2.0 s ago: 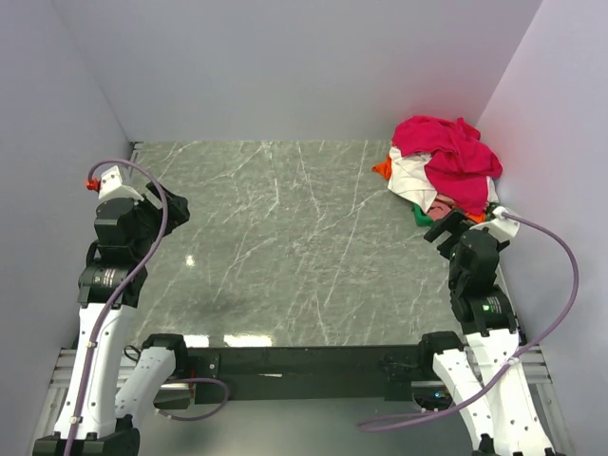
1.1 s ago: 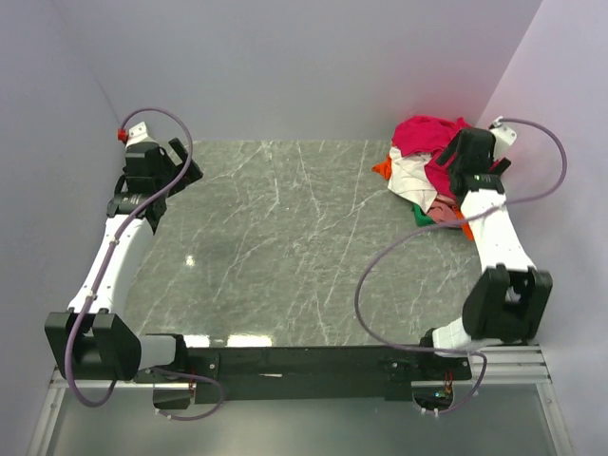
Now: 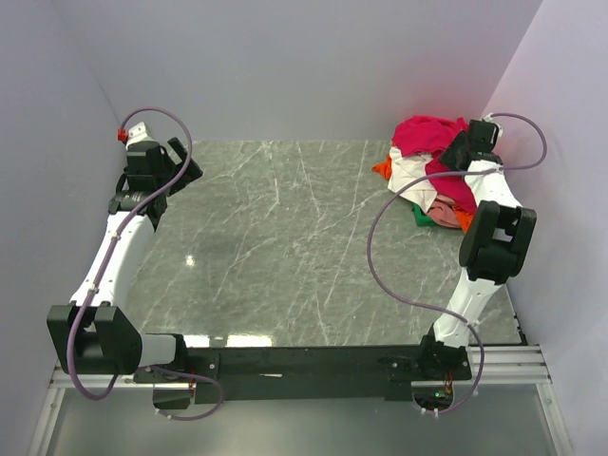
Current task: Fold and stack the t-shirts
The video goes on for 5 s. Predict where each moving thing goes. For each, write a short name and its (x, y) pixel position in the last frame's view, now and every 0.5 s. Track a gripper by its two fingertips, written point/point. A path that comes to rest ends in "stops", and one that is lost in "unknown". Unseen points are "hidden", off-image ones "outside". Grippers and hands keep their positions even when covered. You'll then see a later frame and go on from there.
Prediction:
red t-shirt: (449, 157) (447, 157) (438, 161) (380, 186) (317, 225) (318, 238) (318, 238) (318, 238) (317, 238) (314, 238) (299, 236)
robot's left gripper: (169, 182)/(196, 166) (169, 184)/(196, 167) (167, 179)/(195, 163) (160, 187)/(189, 172) (165, 213)/(191, 198) (209, 261)/(230, 248) (219, 263)/(235, 255) (226, 258)/(238, 253) (235, 251)/(239, 249) (221, 236)/(221, 236) (197, 221)/(197, 221)
robot's right gripper: (445, 161)/(457, 168) (456, 160)/(456, 160) (463, 112)/(463, 112) (386, 99)/(386, 99) (375, 180)/(400, 183) (382, 246)/(405, 253) (377, 263)/(397, 272) (377, 267)/(397, 276) (377, 269)/(396, 278) (369, 282)/(387, 289) (362, 290)/(380, 296)

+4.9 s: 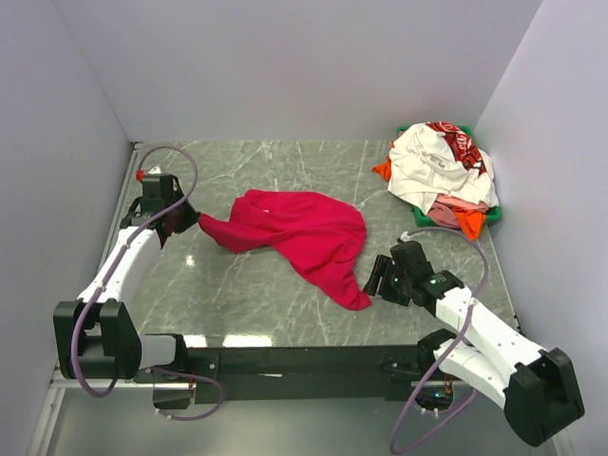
red t-shirt: (299, 236) (299, 236) (289, 216) (281, 194) (282, 212) (285, 220) (290, 207) (289, 159) (257, 149) (242, 211) (243, 244)
robot's left gripper: (199, 217)/(199, 217) (194, 224)/(194, 224) (186, 212)/(186, 212) (120, 116)/(120, 116) (149, 183)/(149, 183) (153, 196)/(153, 196) (148, 145)/(148, 145) (147, 64)/(147, 64) (119, 53)/(119, 53) (40, 78)/(40, 78) (92, 32)/(92, 32)
robot's right gripper: (364, 290)/(383, 296) (358, 295)/(374, 299) (363, 288)/(363, 288) (419, 150)/(419, 150) (412, 218)/(412, 218) (419, 207)/(419, 207) (412, 156)/(412, 156) (411, 63)/(411, 63) (424, 91)/(424, 91) (465, 138)/(465, 138) (441, 114)/(441, 114)

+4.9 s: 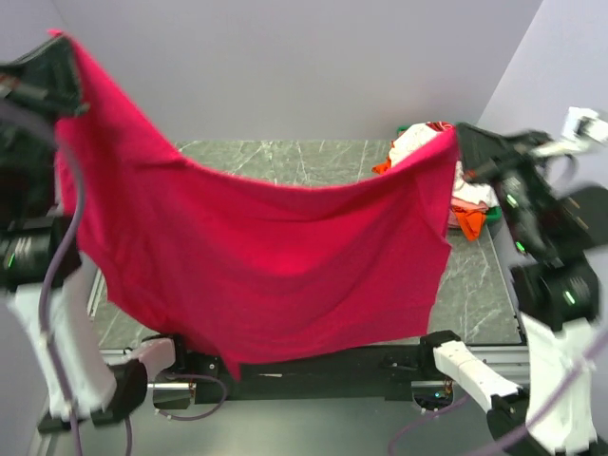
red t-shirt: (242, 244) (251, 244) (254, 243) (254, 242) (254, 240) (261, 228) (272, 217) (272, 217) (272, 217) (273, 212) (275, 206)
robot's left gripper: (69, 34)/(69, 34) (184, 124)/(200, 112) (180, 157)/(201, 141) (176, 197)/(195, 179) (179, 218)/(198, 201) (192, 194)/(210, 179) (215, 176)/(232, 162) (198, 174)/(219, 159) (189, 215)/(209, 200) (196, 203)/(214, 188) (206, 186)/(224, 172)
robot's right gripper: (455, 118)/(455, 118) (368, 129)/(385, 135) (346, 140)/(368, 143) (322, 184)/(340, 185) (324, 202)/(341, 207) (339, 192)/(358, 199) (347, 182)/(366, 191) (329, 187)/(350, 192) (321, 207)/(342, 212) (335, 204)/(354, 212) (336, 191)/(355, 200)

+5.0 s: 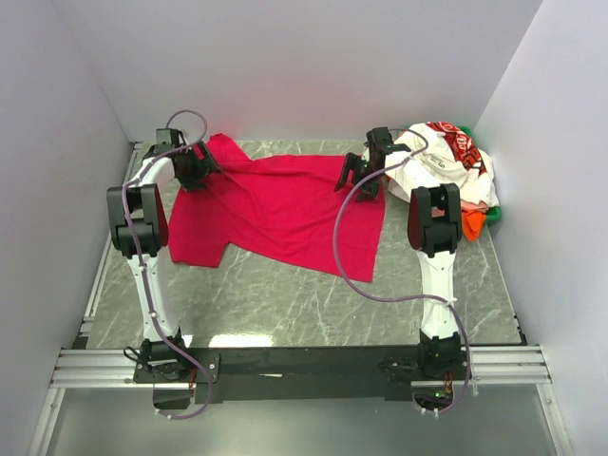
robot's left gripper: (206, 186)/(224, 173) (174, 197)/(195, 180) (162, 245)/(179, 230) (169, 249)/(179, 240) (166, 245)/(166, 244) (150, 249)/(157, 243) (153, 268)/(160, 262) (147, 270)/(155, 264) (151, 271)/(155, 267) (155, 267)/(155, 267) (157, 261)/(157, 261)
robot's right gripper: (336, 191)/(355, 200) (339, 198)/(359, 205) (312, 209)/(334, 212) (313, 214)/(335, 217) (319, 219)/(341, 222) (326, 221)/(348, 226) (325, 223)/(346, 229) (322, 221)/(344, 227) (322, 221)/(343, 226) (334, 233)/(356, 238) (355, 273)/(378, 279)

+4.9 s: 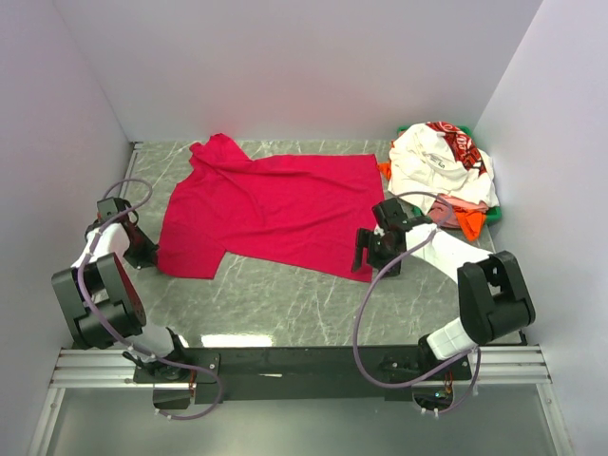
red t-shirt: (269, 210) (269, 210) (269, 210) (270, 214) (271, 221) (273, 227) (274, 222) (274, 216) (274, 210) stops
robot's left gripper: (157, 263)/(157, 263) (157, 255)/(157, 255) (156, 250)/(156, 250) (154, 241)/(154, 241) (152, 247)/(152, 247) (162, 255)/(162, 255) (174, 241)/(174, 241) (185, 217)/(185, 217) (181, 191)/(181, 191) (184, 183)/(184, 183) (184, 180)/(184, 180)
robot's right gripper: (353, 270)/(377, 276) (358, 275)/(375, 279) (363, 275)/(368, 276) (367, 284)/(367, 284) (373, 294)/(373, 294) (374, 303)/(374, 303) (372, 298)/(372, 298) (375, 274)/(375, 274) (377, 252)/(377, 252) (379, 248)/(379, 248) (379, 247)/(379, 247)

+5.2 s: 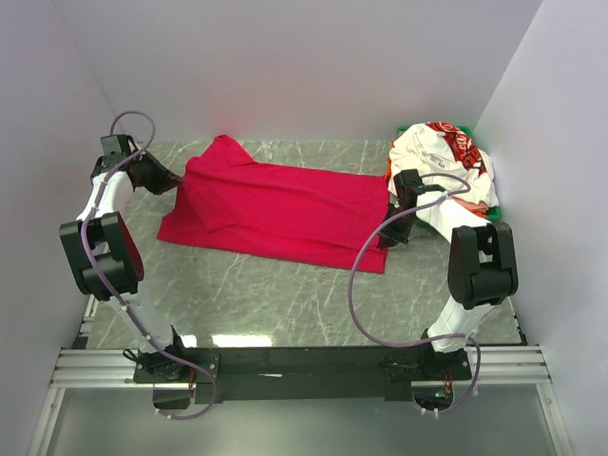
red t-shirt: (273, 208) (273, 208) (273, 208) (273, 208) (273, 208) (273, 208) (273, 210) (259, 225) (258, 235) stops
robot's left gripper: (183, 180)/(183, 180) (181, 183)/(181, 183) (173, 186)/(173, 186) (172, 186)/(179, 173) (174, 205)/(185, 188) (178, 226)/(190, 209) (175, 232)/(188, 216) (159, 252)/(172, 234) (157, 252)/(175, 236) (186, 257)/(196, 250) (194, 257)/(201, 253)
robot's right gripper: (380, 246)/(380, 246) (380, 246)/(380, 246) (381, 246)/(381, 246) (376, 233)/(384, 237) (378, 229)/(389, 235) (374, 257)/(384, 262) (376, 269)/(376, 269) (365, 288)/(365, 288) (362, 294)/(376, 299) (362, 274)/(376, 279) (375, 271)/(388, 277)

